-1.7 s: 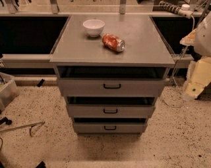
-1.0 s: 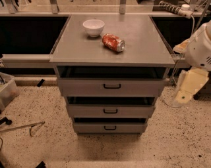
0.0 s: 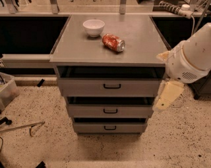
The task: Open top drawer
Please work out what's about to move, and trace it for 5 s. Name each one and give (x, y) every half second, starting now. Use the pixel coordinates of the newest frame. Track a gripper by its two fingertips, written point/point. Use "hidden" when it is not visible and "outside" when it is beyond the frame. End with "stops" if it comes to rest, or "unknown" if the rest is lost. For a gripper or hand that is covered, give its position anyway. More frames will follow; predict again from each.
robot gripper: (157, 57)/(157, 111) (146, 63)/(147, 115) (141, 67)/(141, 117) (138, 70)/(137, 118) (135, 74)/(134, 119) (134, 77)/(130, 116) (133, 75)/(128, 113) (132, 73)/(126, 108) (133, 73)/(126, 106) (131, 73)/(125, 106) (130, 73)/(125, 106)

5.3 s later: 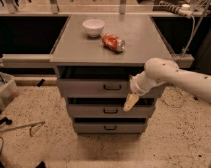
grey top drawer: (111, 83) (112, 84) (112, 86) (112, 86) (112, 89) (112, 89) (112, 91) (112, 94) (113, 97) (113, 99) (113, 102)
robot gripper: (130, 76)/(126, 110) (130, 78)/(126, 112) (129, 80)/(126, 115) (129, 81)/(126, 116) (128, 86)/(126, 121) (128, 86)/(126, 122) (128, 88)/(127, 125) (128, 93)/(127, 130) (129, 98)/(129, 136) (130, 102)/(131, 141) (132, 107)/(133, 147)

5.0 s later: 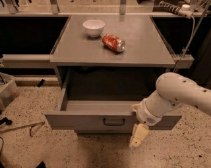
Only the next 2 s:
grey top drawer: (113, 102) (113, 104) (113, 106) (113, 109) (113, 114)
robot gripper: (132, 107)/(133, 147) (132, 111)/(134, 153) (133, 115)/(135, 159) (134, 120)/(137, 164) (135, 128)/(139, 167)

